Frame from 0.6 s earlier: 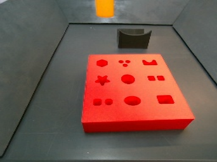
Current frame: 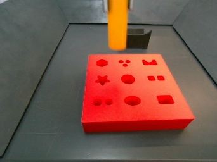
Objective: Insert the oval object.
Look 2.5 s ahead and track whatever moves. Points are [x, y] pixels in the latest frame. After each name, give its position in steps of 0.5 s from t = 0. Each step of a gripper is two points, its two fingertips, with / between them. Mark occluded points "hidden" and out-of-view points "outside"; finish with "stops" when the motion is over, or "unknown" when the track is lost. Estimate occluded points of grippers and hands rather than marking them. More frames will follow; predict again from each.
orange oval peg: [118, 23] [132, 55] [145, 77] [143, 84] [135, 84] [131, 90]
gripper: [128, 10]/[107, 12] [140, 45]/[121, 49] [154, 69]/[135, 74] [152, 75]/[133, 80] [143, 77]/[125, 81] [140, 85]/[123, 89]

